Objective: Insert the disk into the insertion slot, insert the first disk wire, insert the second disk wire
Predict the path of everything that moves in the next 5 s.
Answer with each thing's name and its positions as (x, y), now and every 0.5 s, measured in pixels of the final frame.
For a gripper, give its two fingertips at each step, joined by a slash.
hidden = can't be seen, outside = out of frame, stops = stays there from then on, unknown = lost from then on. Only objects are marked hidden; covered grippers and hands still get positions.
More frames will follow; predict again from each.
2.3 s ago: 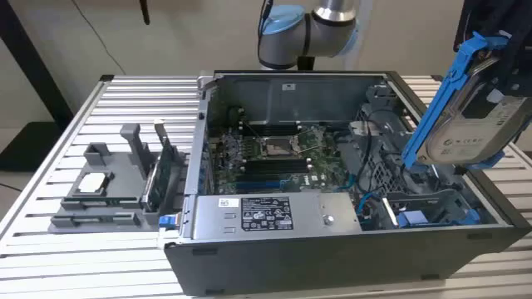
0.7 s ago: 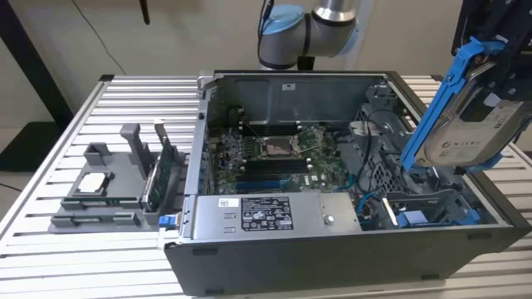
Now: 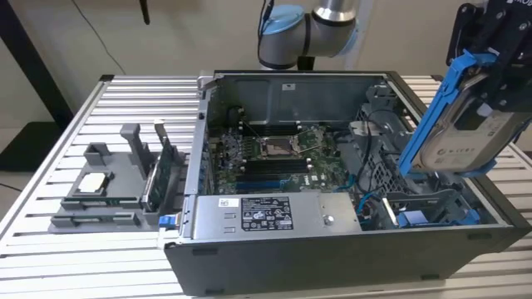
hard disk in blue caddy: (471, 117) (467, 123) (464, 129) (461, 135) (458, 142) (456, 146) (455, 149) (454, 152) (454, 154) (452, 158) (451, 162)
gripper: (450, 114)/(463, 127) (447, 120)/(459, 133) (445, 125)/(456, 138) (441, 130)/(453, 144) (439, 136)/(450, 150) (437, 141)/(448, 154) (436, 144)/(447, 157) (435, 146)/(446, 159) (434, 148)/(444, 161) (432, 151)/(442, 164) (435, 154)/(446, 168)

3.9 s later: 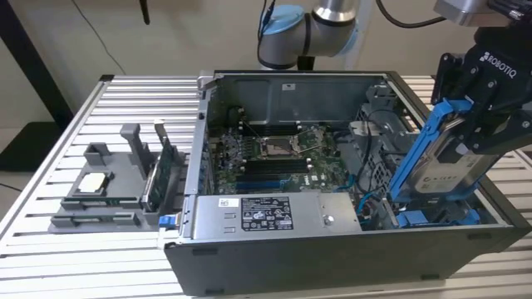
hard disk in blue caddy: (454, 154) (452, 157) (451, 161) (450, 165) (448, 169) (446, 173) (443, 179) (437, 189) (430, 201) (420, 214) (413, 224)
gripper: (434, 147)/(445, 161) (433, 150)/(443, 164) (435, 153)/(445, 167) (436, 158)/(446, 172) (434, 162)/(444, 176) (431, 167)/(440, 181) (428, 172)/(437, 186) (426, 174)/(435, 188) (425, 174)/(435, 189) (426, 166)/(441, 189) (428, 161)/(444, 183)

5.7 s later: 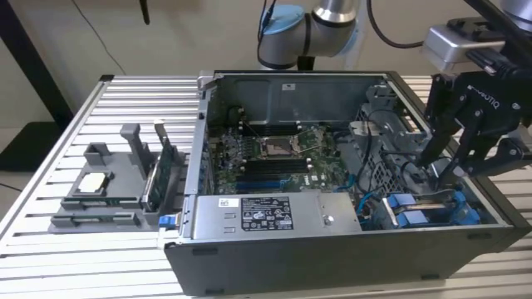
gripper: (429, 158)/(445, 180) (425, 156)/(441, 177) (422, 154)/(438, 176) (419, 153)/(435, 174) (417, 153)/(433, 173) (417, 153)/(431, 172) (418, 155)/(429, 168) (419, 157)/(427, 167) (421, 159)/(425, 164) stops

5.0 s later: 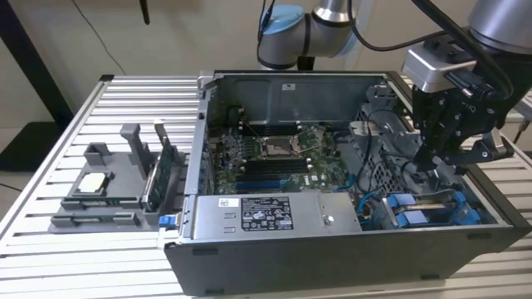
gripper: (421, 162)/(425, 167) (423, 164)/(427, 169) (427, 165)/(431, 170) (429, 167)/(433, 172) (429, 169)/(433, 174) (429, 170)/(433, 176) (430, 171)/(433, 176) (429, 172)/(433, 177) (432, 173)/(436, 179) stops

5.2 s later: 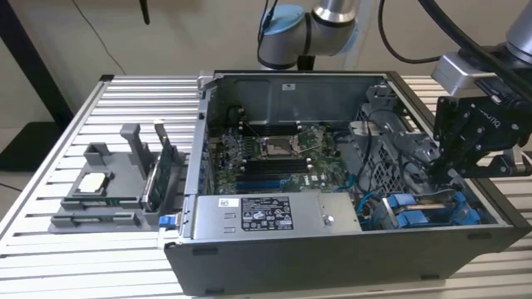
gripper: (436, 174)/(439, 180) (437, 175)/(441, 180) (439, 178)/(442, 183) (440, 182)/(444, 187) (440, 185)/(443, 190) (440, 186)/(443, 191) (439, 187)/(443, 192) (439, 187)/(443, 193) stops

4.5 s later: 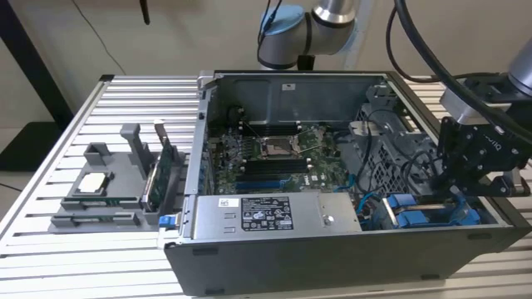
gripper: (438, 189)/(442, 194) (437, 191)/(441, 196) (436, 190)/(441, 197) (438, 185)/(445, 195) (442, 180)/(449, 190) (445, 176)/(452, 186) (448, 173)/(455, 183) (449, 170)/(456, 180) (447, 164)/(454, 174) (444, 159)/(451, 168) (449, 158)/(456, 167)

